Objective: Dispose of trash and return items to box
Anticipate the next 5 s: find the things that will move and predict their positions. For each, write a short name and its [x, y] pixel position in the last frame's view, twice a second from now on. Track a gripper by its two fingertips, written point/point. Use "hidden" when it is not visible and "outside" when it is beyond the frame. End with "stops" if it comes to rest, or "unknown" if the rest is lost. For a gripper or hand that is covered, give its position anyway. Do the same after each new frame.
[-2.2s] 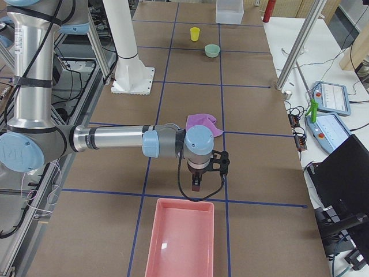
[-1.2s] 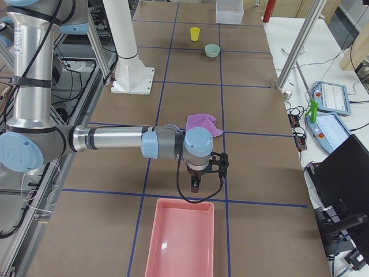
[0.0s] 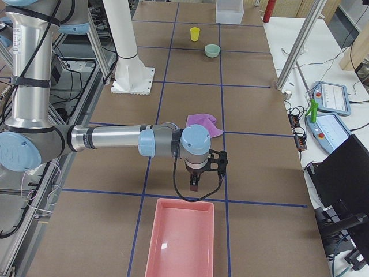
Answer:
yellow cup: [195, 34] [195, 34] [195, 34] [195, 34] [195, 34] [195, 34] [195, 34] [199, 29] [208, 18] [217, 7] [221, 2]
robot's left gripper: outside outside [208, 7]/[210, 11] [201, 23]/[202, 27] [196, 28]/[198, 32] [193, 30]/[194, 34] [192, 34]/[192, 35] [192, 32]/[192, 32] [197, 23]/[198, 23] [213, 7]/[213, 7] outside/[219, 0]
robot's right gripper: [198, 165]/[195, 186] [201, 155]/[200, 176] [203, 151]/[202, 172] [203, 152]/[202, 172] [203, 152]/[202, 172] [204, 152]/[202, 172] [204, 152]/[202, 172] [205, 149]/[204, 170] stops

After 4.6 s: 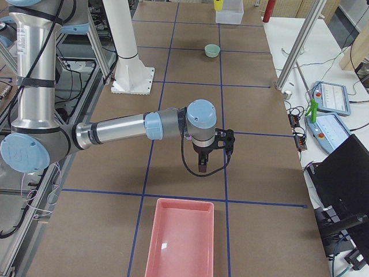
yellow cup: [219, 4] [222, 1] [224, 2] [226, 4] [226, 8] [226, 12] stops
robot's left gripper: [215, 5]/[215, 5] outside [224, 1]/[224, 2] [224, 5]/[224, 5] [223, 9]/[223, 9] [223, 11]/[223, 11] [225, 7]/[226, 11] outside/[235, 1] [234, 1]/[239, 4] [232, 6]/[237, 9] [230, 9]/[235, 12]
robot's right gripper: [206, 149]/[204, 169] [206, 148]/[204, 168] [205, 146]/[204, 166] [205, 145]/[203, 165] [204, 145]/[203, 165] [204, 145]/[202, 165] [204, 145]/[202, 165] [204, 145]/[202, 165] [205, 130]/[202, 147] [206, 113]/[205, 127] [206, 118]/[206, 131]

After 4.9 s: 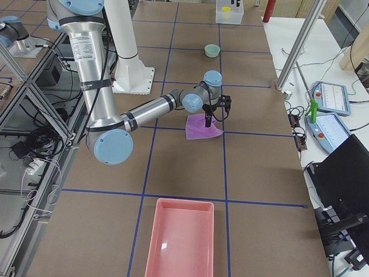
pale green bowl: [212, 51] [212, 51] [212, 51] [212, 51] [212, 51] [213, 51] [213, 51] [217, 45] [223, 31] hidden hidden
purple cloth: [202, 127] [206, 126] [209, 126] [217, 127] [222, 135] [219, 150] [215, 164] [207, 184] [194, 208] [188, 225] [183, 241]
robot's left gripper: [230, 8]/[235, 11] [228, 13]/[232, 16] [225, 23]/[229, 27] [219, 35]/[222, 40] [213, 41]/[216, 46] [211, 45]/[213, 49] [211, 49]/[211, 50] [212, 46]/[212, 46] [219, 31]/[219, 31] [228, 12]/[228, 12] [231, 1]/[231, 1]
robot's right gripper: [207, 117]/[207, 129] [206, 120]/[205, 130] [210, 120]/[210, 122] [223, 120]/[223, 121] [227, 121]/[227, 122] [227, 136]/[227, 137] [221, 157]/[221, 158] [210, 173]/[210, 174] [198, 197]/[198, 199] [188, 230]/[188, 231] [180, 256]/[180, 261]

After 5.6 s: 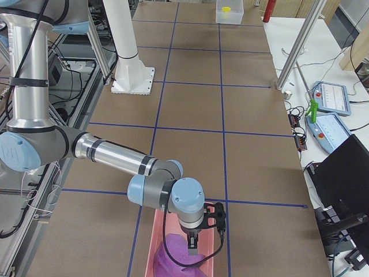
robot's left gripper: outside outside outside outside outside outside outside outside outside outside outside/[211, 1]
robot's right gripper: [193, 225]/[194, 250] [208, 178]/[209, 200] [211, 152]/[212, 172] [211, 141]/[212, 160] [211, 138]/[211, 157] [211, 137]/[211, 156] [211, 136]/[211, 155] [211, 133]/[210, 152] [210, 134]/[209, 152] [206, 142]/[204, 160] [198, 162]/[196, 181]

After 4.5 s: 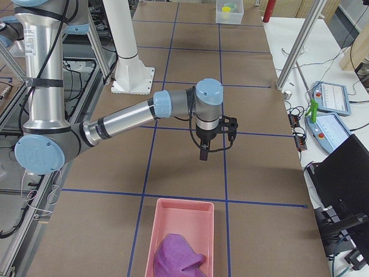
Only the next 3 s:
robot's left gripper: outside outside/[212, 1] stops
robot's right gripper: [206, 141]/[204, 159] [198, 161]/[196, 180] [194, 176]/[191, 197] [193, 178]/[190, 199] [193, 177]/[190, 198] [195, 176]/[192, 197] [196, 175]/[193, 196]

